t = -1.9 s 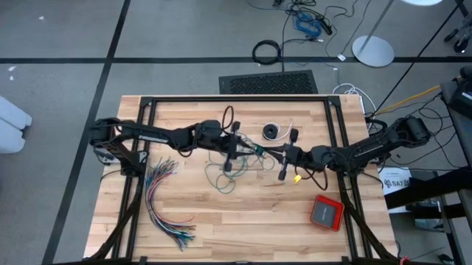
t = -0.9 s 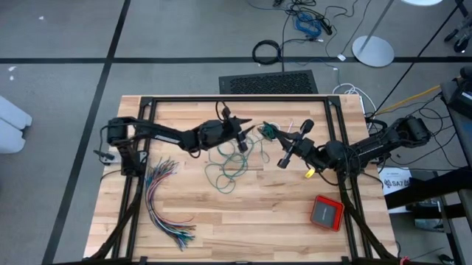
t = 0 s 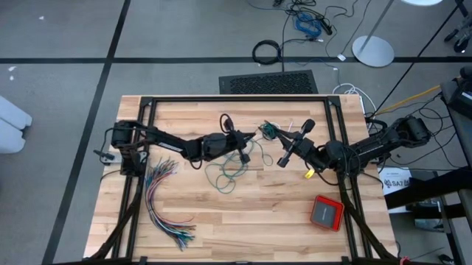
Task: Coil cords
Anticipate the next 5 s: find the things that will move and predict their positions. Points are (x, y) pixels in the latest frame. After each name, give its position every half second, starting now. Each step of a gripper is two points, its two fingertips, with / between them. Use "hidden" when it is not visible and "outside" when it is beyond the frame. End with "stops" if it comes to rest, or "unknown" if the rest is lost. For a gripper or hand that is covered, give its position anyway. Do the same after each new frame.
small green cord winder: (268, 130) (269, 129) (267, 127) (256, 127) (256, 126) (256, 126) (254, 128) (254, 125) (256, 124) (257, 127) (257, 131)
robot's left gripper: (255, 134)/(255, 134) (254, 135)/(255, 136) (257, 137)/(257, 137) (263, 143)/(263, 143) (266, 146)/(266, 146) (268, 152)/(268, 152) (266, 151)/(266, 151) (265, 150)/(265, 150) (268, 152)/(268, 152) (268, 157)/(268, 157) (262, 156)/(262, 156)
robot's right gripper: (275, 129)/(275, 129) (275, 128)/(275, 128) (274, 127)/(274, 127) (262, 125)/(262, 125) (261, 126)/(261, 126) (262, 125)/(262, 125) (260, 125)/(260, 125) (260, 125)/(260, 125) (262, 122)/(262, 122) (262, 124)/(262, 124) (261, 129)/(261, 129)

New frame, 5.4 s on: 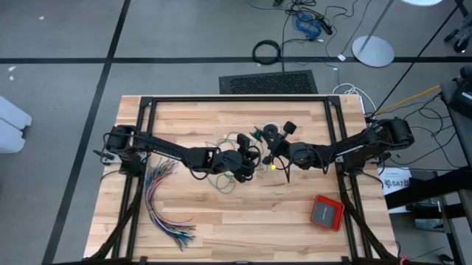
small green cord winder: (257, 135) (256, 138) (253, 142) (254, 145) (259, 142) (264, 138) (270, 132) (275, 125) (279, 120) (284, 116) (293, 110)
robot's left gripper: (259, 153)/(259, 153) (257, 153)/(257, 153) (257, 148)/(257, 148) (249, 145)/(249, 145) (250, 140)/(250, 140) (259, 136)/(259, 139) (263, 135)/(263, 138) (264, 139)/(264, 143) (262, 145)/(262, 147) (256, 155)/(256, 155) (239, 167)/(239, 167)
robot's right gripper: (261, 132)/(261, 132) (259, 135)/(259, 135) (256, 141)/(256, 141) (258, 144)/(258, 144) (262, 143)/(262, 143) (269, 137)/(269, 137) (277, 128)/(277, 128) (283, 123)/(283, 123) (288, 118)/(288, 118) (291, 116)/(291, 116) (302, 108)/(302, 108)

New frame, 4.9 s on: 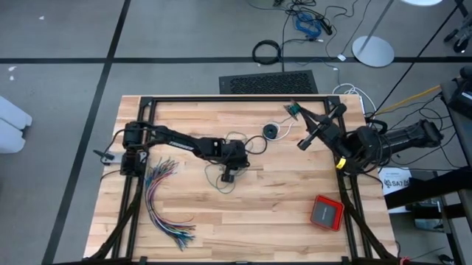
small green cord winder: (294, 110) (293, 110) (292, 111) (291, 113) (291, 113) (291, 113) (289, 115) (288, 116) (288, 116) (288, 116) (282, 115)
robot's left gripper: (241, 166)/(241, 166) (235, 173)/(235, 175) (244, 173)/(240, 183) (234, 158)/(232, 169) (254, 136)/(256, 148) (269, 126)/(275, 137) (275, 122)/(280, 133) (273, 119)/(279, 129) (272, 118)/(279, 129) (272, 120)/(275, 124) (276, 126)/(276, 126)

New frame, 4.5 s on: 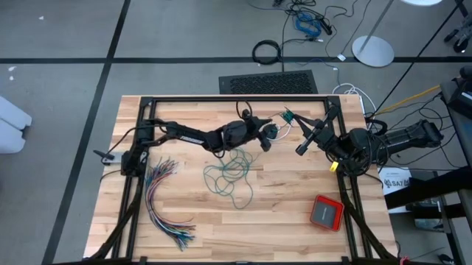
small green cord winder: (288, 116) (282, 115) (277, 114) (266, 112) (264, 114) (265, 115) (265, 118) (265, 124) (265, 129) (268, 132) (267, 132)
robot's left gripper: (272, 120)/(275, 124) (276, 126)/(276, 126) (279, 126)/(279, 126) (279, 129)/(279, 129) (276, 134)/(276, 134) (273, 132)/(273, 132) (267, 131)/(267, 131) (265, 130)/(265, 130) (258, 128)/(258, 128) (256, 124)/(256, 124) (253, 119)/(253, 119)
robot's right gripper: (295, 115)/(295, 115) (294, 115)/(294, 115) (285, 115)/(285, 115) (272, 111)/(272, 111) (269, 112)/(269, 112) (270, 113)/(270, 113) (268, 115)/(268, 115) (267, 121)/(267, 121) (268, 128)/(268, 128) (271, 134)/(271, 134) (274, 135)/(274, 135)

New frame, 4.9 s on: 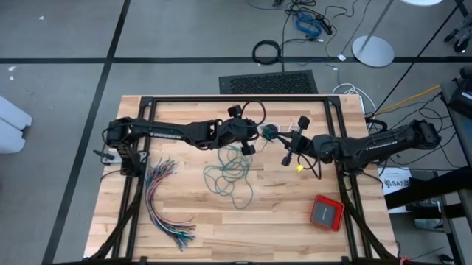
small green cord winder: (267, 132) hidden hidden hidden hidden (225, 105) stops
robot's left gripper: (255, 121)/(255, 121) (252, 116)/(252, 116) (243, 115)/(245, 119) (242, 118)/(246, 127) (220, 109)/(223, 119) (218, 116)/(222, 124) (220, 128)/(223, 135) (220, 134)/(222, 141) stops
robot's right gripper: (273, 134)/(273, 134) (276, 133)/(276, 133) (271, 134)/(276, 126) (270, 130)/(276, 121) (262, 128)/(266, 120) (250, 118)/(253, 112) (236, 104)/(239, 99) (233, 99)/(236, 94) (230, 100)/(232, 95) (226, 96)/(228, 91) (227, 99)/(228, 97)

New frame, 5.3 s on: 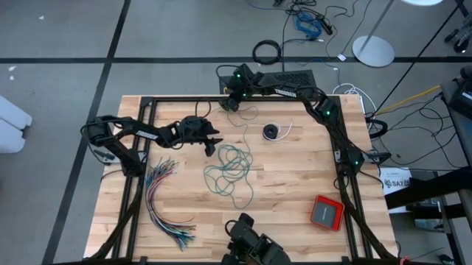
small green cord winder: (226, 105) (226, 105) (222, 105) (218, 99) (216, 84) (216, 77) (217, 73) (218, 71) (219, 71) (219, 75) (218, 79)
robot's left gripper: (219, 133)/(222, 140) (220, 133)/(223, 140) (220, 133)/(223, 140) (217, 131)/(220, 138) (214, 114)/(218, 122) (198, 93)/(205, 101) (211, 89)/(219, 96) (213, 88)/(221, 94) (218, 87)/(225, 94) (220, 93)/(225, 97) (226, 98)/(226, 99)
robot's right gripper: (227, 100)/(228, 98) (227, 103)/(228, 101) (227, 103)/(227, 103) (223, 97)/(223, 97) (224, 82)/(224, 82) (226, 76)/(226, 76) (225, 72)/(225, 72) (230, 67)/(230, 67) (228, 70)/(228, 70) (227, 72)/(227, 72) (227, 75)/(227, 75)

